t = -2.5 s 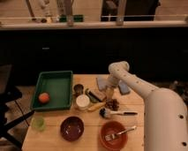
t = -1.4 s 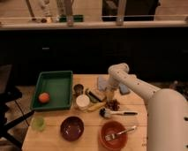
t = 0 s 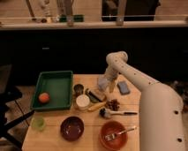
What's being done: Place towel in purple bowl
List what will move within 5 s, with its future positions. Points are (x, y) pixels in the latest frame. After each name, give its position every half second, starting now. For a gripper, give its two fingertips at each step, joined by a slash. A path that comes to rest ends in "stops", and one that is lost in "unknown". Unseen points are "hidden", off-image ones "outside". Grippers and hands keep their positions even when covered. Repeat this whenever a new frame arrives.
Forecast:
robot's right gripper: (110, 93)/(103, 79) (111, 91)/(102, 78) (110, 90)/(100, 77) (109, 88)/(99, 76) (109, 88)/(98, 76) (109, 91)/(99, 79) (109, 93)/(99, 81) (110, 94)/(100, 82) (110, 95)/(101, 83) stops

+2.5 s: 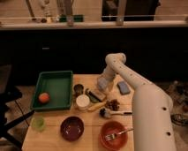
robot's right gripper: (109, 91)/(99, 79) (109, 93)/(99, 81) (110, 94)/(100, 82) (110, 95)/(101, 83) (110, 96)/(101, 84) (110, 96)/(101, 84) (110, 96)/(101, 84) (108, 93)/(104, 87) (106, 91)/(105, 89) (107, 89)/(106, 88) (107, 88)/(106, 86)

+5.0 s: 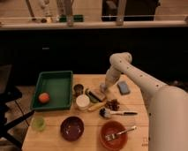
light blue towel: (105, 85) (102, 89) (98, 92) (95, 96) (91, 100) (87, 104) (84, 107) (80, 111) (77, 115) (73, 118) (69, 122)
robot's right gripper: (107, 88)/(106, 86) (106, 87)/(104, 86) (104, 87)/(102, 86) (101, 89)/(99, 87) (98, 91)/(96, 90) (93, 94)/(91, 93) (88, 100)/(86, 99) (84, 106)/(82, 104) (79, 111)/(77, 110) (74, 117)/(72, 116) (72, 122)/(70, 121)

